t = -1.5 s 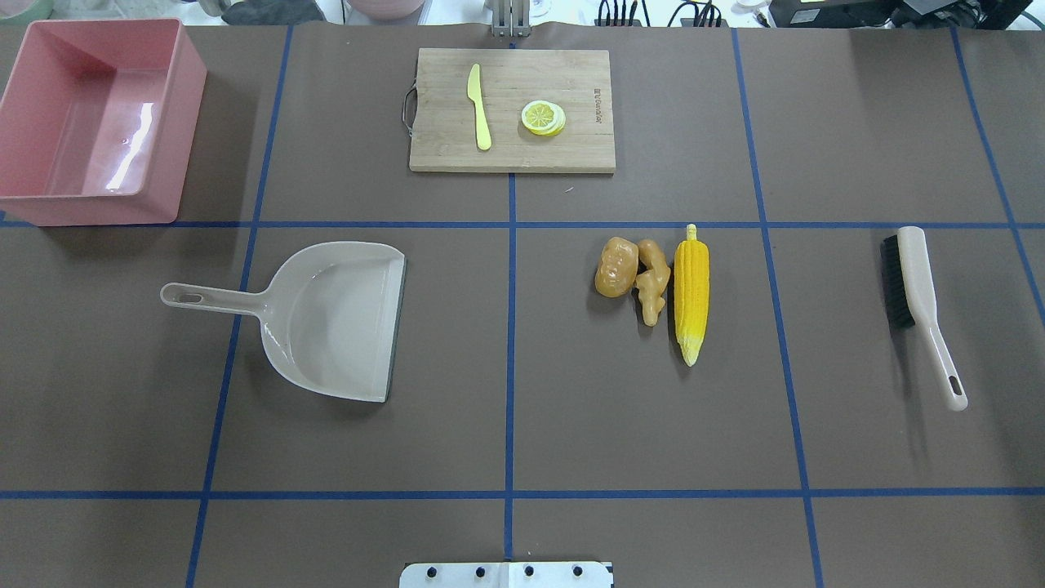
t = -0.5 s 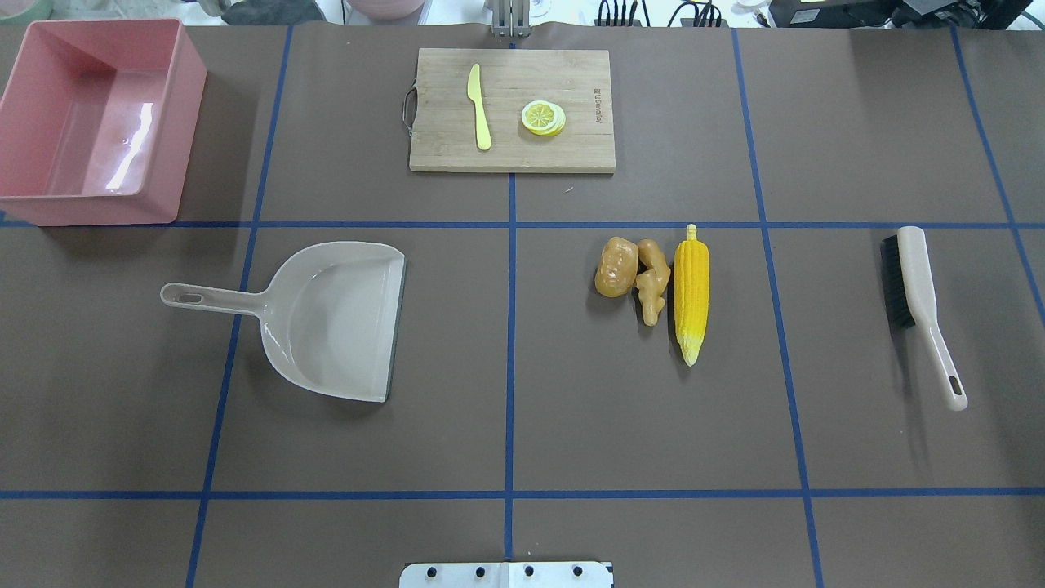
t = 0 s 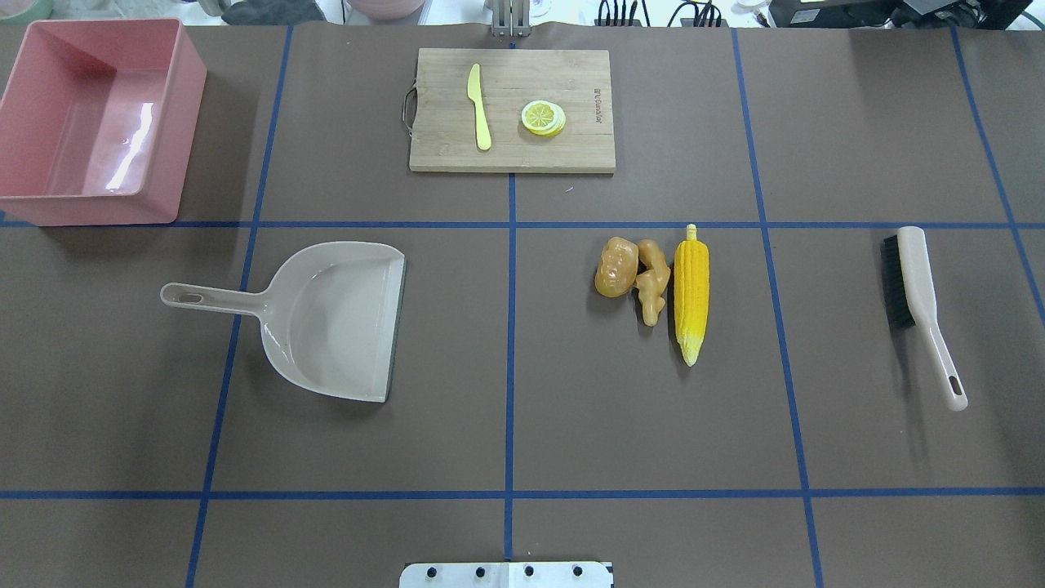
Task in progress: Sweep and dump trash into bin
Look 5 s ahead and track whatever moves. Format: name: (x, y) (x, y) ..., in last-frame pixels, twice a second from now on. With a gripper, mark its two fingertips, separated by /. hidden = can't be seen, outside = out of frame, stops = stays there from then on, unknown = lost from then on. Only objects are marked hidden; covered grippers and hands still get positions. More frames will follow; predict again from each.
robot's left gripper: outside outside outside outside/(21, 153) (121, 162)/(134, 217) (164, 185)/(168, 243) (164, 193)/(163, 253) (197, 224)/(195, 285) (236, 260)/(232, 319) (230, 288)/(225, 347) (217, 301)/(214, 359)
robot's right gripper: outside outside outside outside (984, 319)/outside (937, 339)/(1005, 344) (933, 357)/(1001, 361) (925, 374)/(989, 376) (930, 382)/(969, 383) (936, 382)/(955, 382) (935, 374)/(953, 375)

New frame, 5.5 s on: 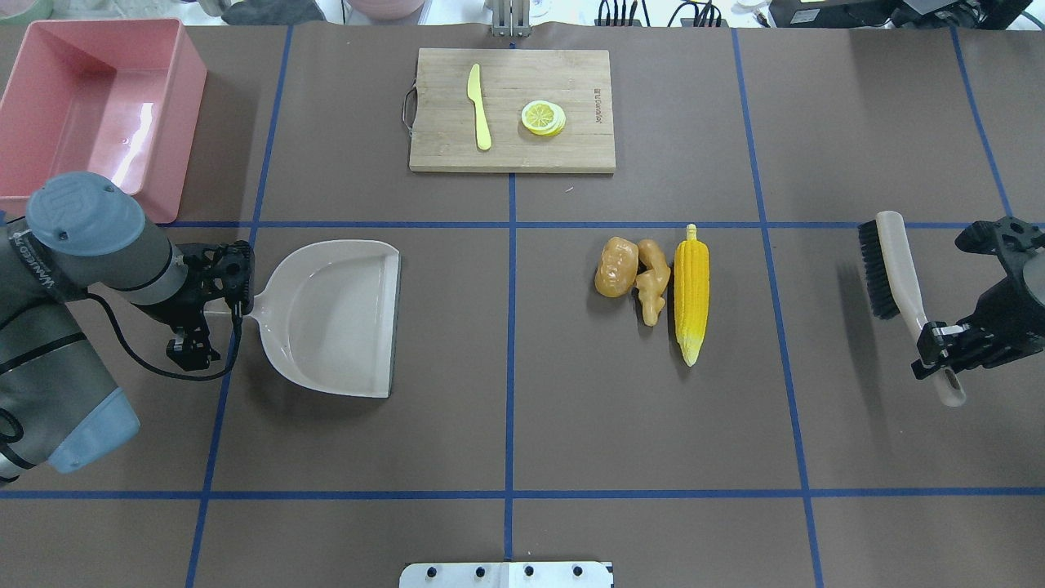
white dustpan: (318, 315) (318, 315) (317, 315) (316, 314) (312, 312) (303, 304) (308, 287) (332, 263) (384, 251) (439, 241) (477, 240)
white brush with black bristles: (900, 292) (894, 276) (876, 273) (863, 270) (832, 252) (784, 267) (769, 272) (768, 274) (759, 291) (748, 311) (735, 323)
robot's left gripper: (219, 302)/(215, 359) (223, 303)/(218, 359) (232, 308)/(227, 355) (227, 317)/(225, 351) (224, 321)/(221, 349) (212, 319)/(211, 338) (195, 308)/(194, 327) (222, 276)/(222, 295) (291, 230)/(291, 250) (348, 216)/(344, 235) (385, 215)/(381, 233)
robot's right gripper: (921, 375)/(939, 376) (928, 361)/(944, 359) (916, 361)/(928, 358) (898, 363)/(911, 363) (849, 330)/(863, 335) (796, 348)/(808, 351) (777, 353)/(790, 356) (777, 352)/(791, 356) (775, 351)/(788, 357) (762, 376)/(775, 382) (745, 404)/(759, 410)

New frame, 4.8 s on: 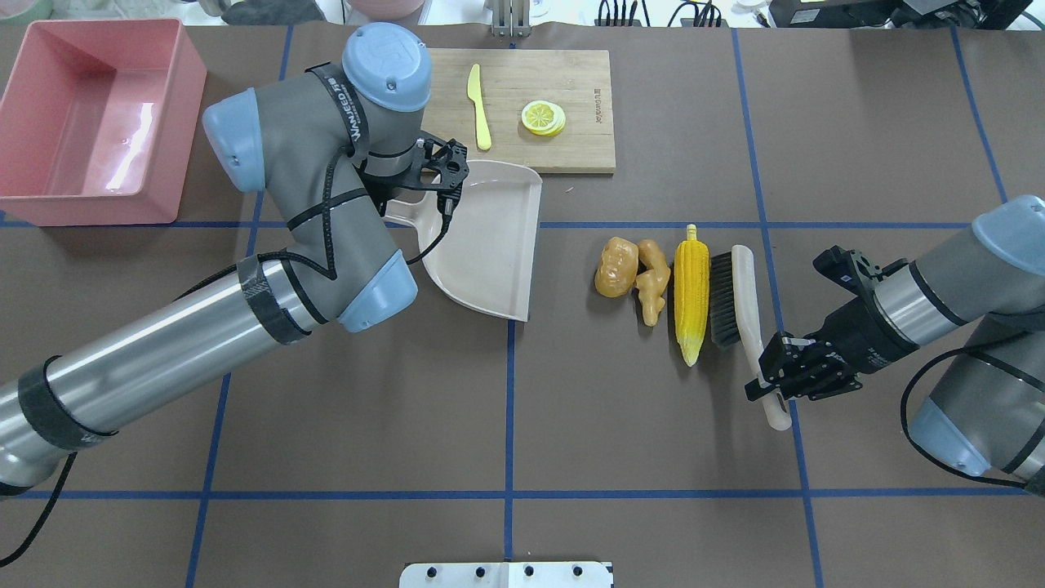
white dustpan: (470, 235) (486, 246) (500, 257) (509, 260) (513, 264) (517, 269) (519, 271) stops
white brush with black bristles: (741, 322) (726, 325) (711, 328) (704, 325) (707, 320) (711, 315) (710, 321) (705, 332) (692, 348) (684, 349) (666, 338)
brown potato: (616, 266) (608, 265) (600, 265) (593, 265) (591, 265) (588, 265) (588, 265) (588, 266) (574, 262) (535, 255) (505, 250)
ginger root: (653, 281) (645, 280) (636, 279) (627, 279) (624, 279) (621, 278) (621, 278) (620, 278) (615, 278) (603, 277) (592, 274)
yellow corn cob: (691, 296) (679, 296) (667, 296) (660, 294) (656, 293) (652, 293) (651, 292) (651, 292) (646, 292) (638, 290) (623, 287)
robot's left gripper: (372, 214)/(368, 232) (396, 226)/(392, 244) (409, 237)/(405, 254) (416, 243)/(412, 260) (421, 254)/(417, 271) (422, 255)/(418, 272) stops
robot's right gripper: (751, 396)/(764, 402) (728, 406)/(742, 412) (715, 404)/(730, 410) (703, 398)/(717, 405) (697, 396)/(711, 402) (715, 396)/(727, 400) (734, 398)/(745, 400) (711, 421)/(722, 423) (704, 437)/(715, 438) (696, 437)/(706, 438) (670, 426)/(681, 427)

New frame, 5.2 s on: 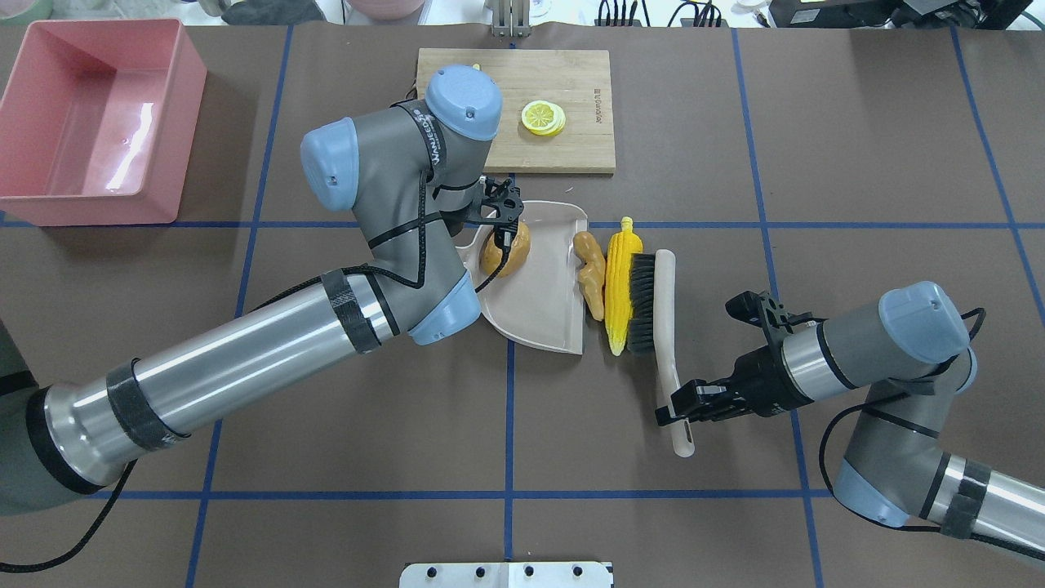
white brush with black bristles: (661, 332) (648, 324) (676, 307) (700, 307) (721, 310) (717, 308) (702, 305) (685, 305) (661, 301) (644, 297) (629, 295)
ginger root: (591, 273) (588, 271) (570, 254) (569, 253) (571, 256) (570, 258) (568, 260) (568, 260) (567, 261) (560, 258) (552, 255)
yellow corn cob: (622, 286) (619, 283) (615, 274) (614, 273) (614, 273) (613, 273) (612, 273) (612, 273) (612, 273) (601, 270) (589, 266)
robot's right gripper: (658, 421)/(669, 422) (639, 413)/(650, 415) (669, 394)/(680, 396) (721, 397)/(731, 399) (726, 398)/(736, 400) (720, 396)/(729, 398) (703, 392)/(713, 395) (686, 391)/(696, 394) (660, 385)/(671, 389) (634, 377)/(645, 381) (620, 374)/(631, 379)

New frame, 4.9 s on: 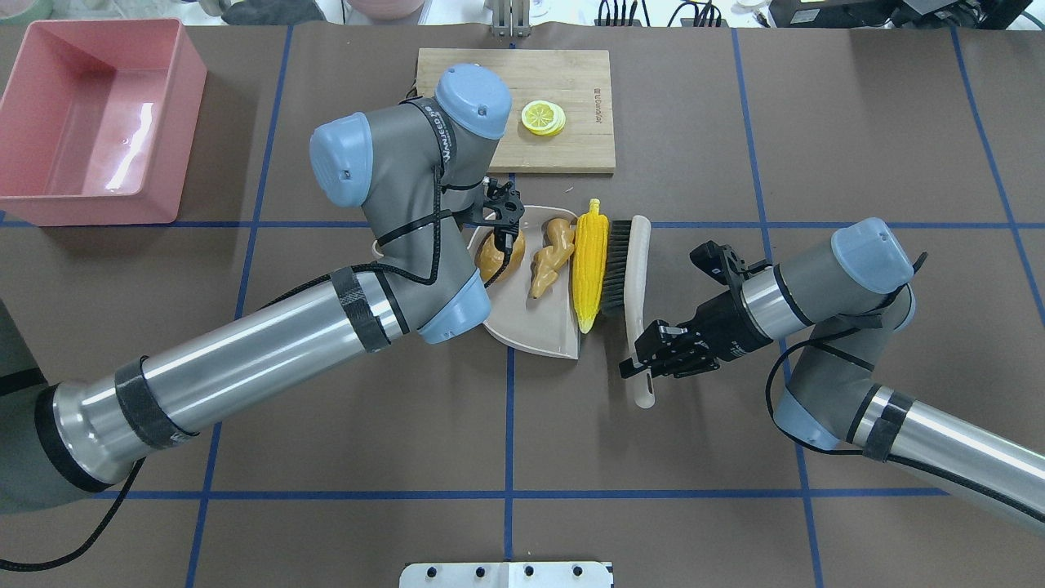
white brush with black bristles: (630, 294) (621, 298) (611, 296) (649, 287) (689, 294) (684, 301) (657, 301) (630, 302) (607, 297) (592, 295) (576, 299)
brown potato: (501, 255) (500, 255) (497, 255) (494, 256) (493, 256) (493, 256) (493, 256) (493, 256) (493, 257) (487, 261) (478, 271)
ginger root: (552, 255) (551, 255) (541, 255) (541, 257) (541, 258) (539, 258) (540, 259) (540, 259) (534, 258) (525, 262) (510, 263)
yellow corn cob: (589, 266) (587, 266) (577, 260) (598, 271) (610, 277) (607, 277) (596, 275) (585, 273) (568, 265) (559, 265) (541, 267)
robot's right gripper: (622, 374)/(633, 379) (599, 382)/(611, 386) (589, 381)/(600, 385) (629, 367)/(640, 372) (681, 377)/(690, 380) (677, 388)/(687, 391) (644, 390)/(654, 393) (615, 386)/(626, 390) (590, 379)/(602, 384) (573, 377)/(584, 381) (553, 383)/(566, 387)

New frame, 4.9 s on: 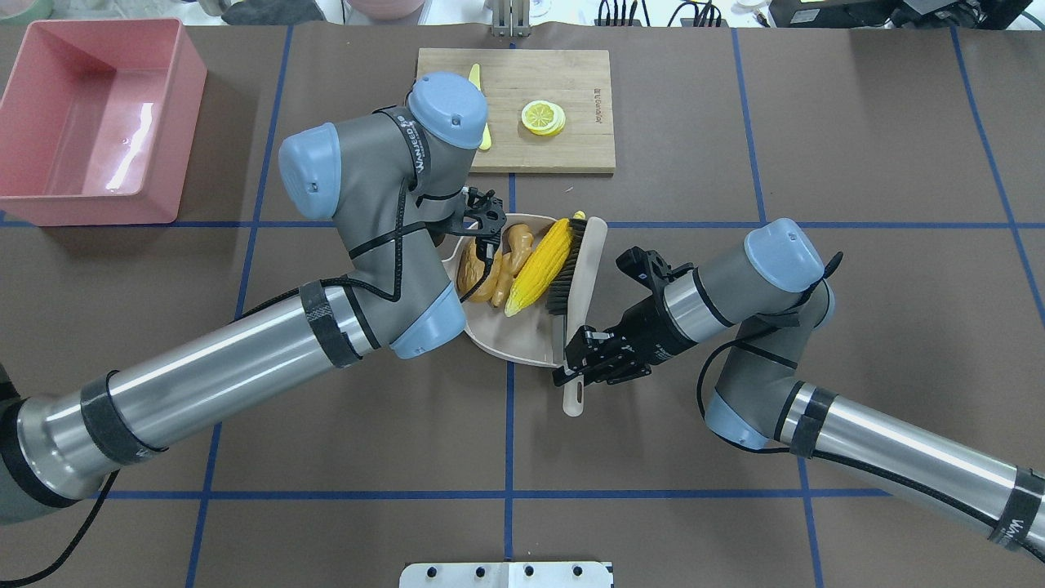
white dustpan: (505, 286) (496, 288) (488, 291) (481, 292) (474, 292) (467, 291) (461, 289) (451, 267) (425, 239) (362, 198) (234, 148)
white brush with black bristles: (576, 299) (574, 299) (572, 298) (578, 289) (589, 276) (624, 244) (659, 213) (720, 187) (767, 153) (778, 110) (774, 107)
brown potato: (478, 271) (473, 273) (468, 274) (463, 274) (457, 274) (449, 274) (441, 273) (430, 251) (402, 225) (333, 192) (203, 148)
ginger root: (511, 263) (505, 266) (499, 268) (496, 270) (492, 271) (485, 269) (479, 268) (470, 244) (443, 214) (375, 176) (249, 129)
yellow corn cob: (542, 266) (536, 270) (531, 273) (530, 275) (528, 276) (519, 273) (511, 271) (503, 246) (478, 214) (414, 168) (283, 120)
robot's left gripper: (404, 276)/(401, 292) (397, 278)/(394, 295) (391, 279)/(387, 296) (386, 279)/(382, 297) (381, 280)/(377, 298) (376, 282)/(371, 299) (368, 279)/(364, 297) (359, 261)/(354, 280) (335, 237)/(331, 256) (264, 209)/(259, 230) (138, 166)/(133, 188)
robot's right gripper: (556, 382)/(568, 386) (548, 384)/(561, 388) (551, 381)/(564, 386) (555, 375)/(568, 379) (567, 360)/(581, 365) (593, 335)/(606, 341) (641, 296)/(653, 302) (700, 266)/(711, 272) (760, 239)/(770, 244) (775, 220)/(782, 220) (780, 224)/(784, 220)

